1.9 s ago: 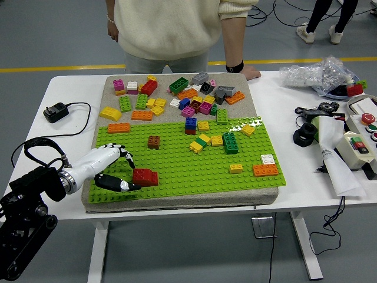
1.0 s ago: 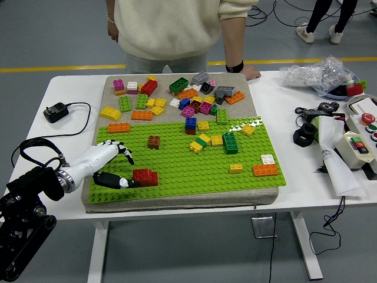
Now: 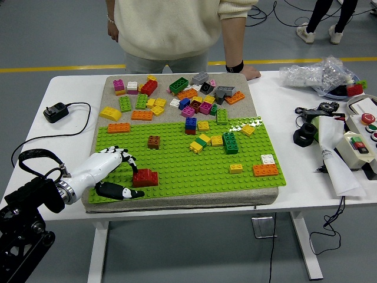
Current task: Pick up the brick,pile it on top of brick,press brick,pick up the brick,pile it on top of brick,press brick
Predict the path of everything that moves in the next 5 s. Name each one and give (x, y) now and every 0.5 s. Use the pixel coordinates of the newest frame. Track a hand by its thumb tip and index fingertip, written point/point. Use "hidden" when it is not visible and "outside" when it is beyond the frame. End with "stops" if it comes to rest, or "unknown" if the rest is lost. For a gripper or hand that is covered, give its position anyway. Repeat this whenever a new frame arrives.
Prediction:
human hand with bead bracelet on the left: (118, 41)/(115, 40) (118, 41)/(115, 40) (118, 41)/(115, 40) (118, 41)/(115, 40) (118, 41)/(116, 40) (118, 42)/(116, 41) (118, 42)/(116, 41) (118, 42)/(116, 41) (118, 42)/(116, 41) (118, 42)/(116, 41) (124, 53)/(121, 58)

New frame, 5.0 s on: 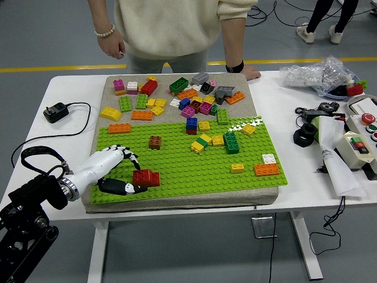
small brown square brick: (154, 143) (154, 143) (140, 147) (134, 156) stops
white and black robot hand: (147, 189)/(139, 169) (140, 169)/(131, 147) (122, 139)/(113, 114) (111, 139)/(105, 110) (109, 143)/(107, 122) (112, 133)/(110, 127) (119, 141)/(118, 133) (129, 159)/(130, 140) (133, 162)/(133, 142) (133, 163)/(132, 143) (133, 164)/(132, 146)
human hand with bead bracelet on the left: (124, 53)/(121, 58) (157, 130)/(144, 145) (140, 140)/(135, 152) (133, 143)/(124, 153) (101, 59)/(97, 62) outside outside outside outside outside outside
human hand with black watch on the right: (242, 79)/(254, 77) (242, 79)/(254, 77) (242, 79)/(254, 77) (242, 79)/(254, 77) (238, 72)/(252, 73) (216, 45)/(219, 51) outside outside outside outside outside

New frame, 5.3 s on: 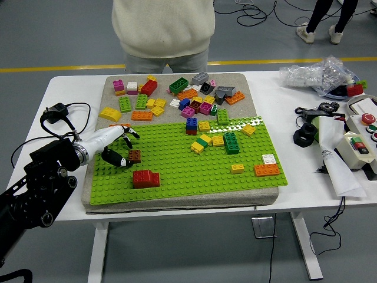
small brown square brick: (134, 156) (134, 156) (135, 155) (135, 154) (133, 148) (131, 145) (128, 153) (131, 163) (138, 169) (139, 170) (139, 172)
white and black robot hand: (133, 164)/(131, 147) (133, 163)/(131, 149) (133, 161)/(131, 149) (132, 159)/(130, 147) (131, 154)/(128, 142) (129, 152)/(127, 139) (126, 159)/(124, 147) (129, 169)/(127, 156) (136, 176)/(133, 163) stops

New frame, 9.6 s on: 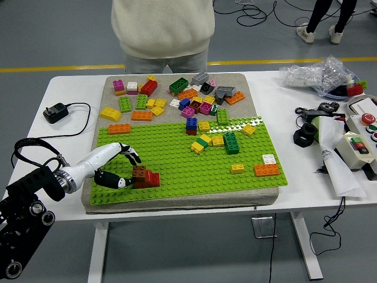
white and black robot hand: (135, 180)/(135, 166) (136, 183)/(135, 166) (136, 183)/(137, 165) (134, 179)/(135, 159) (135, 179)/(135, 154) (141, 186)/(137, 162) (147, 189)/(142, 163) (150, 192)/(144, 166) (148, 194)/(141, 169) stops

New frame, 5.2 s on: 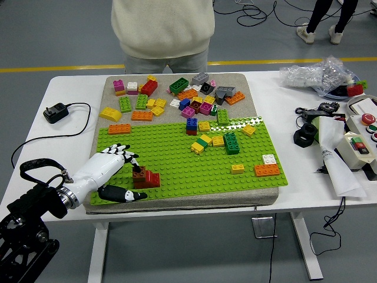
white and black robot hand: (147, 196)/(139, 172) (147, 197)/(140, 172) (146, 198)/(140, 173) (144, 197)/(138, 172) (144, 189)/(137, 165) (133, 134)/(124, 110) (109, 81)/(98, 63) (99, 64)/(91, 52) (93, 55)/(86, 45) (89, 53)/(81, 41) (88, 51)/(81, 39)

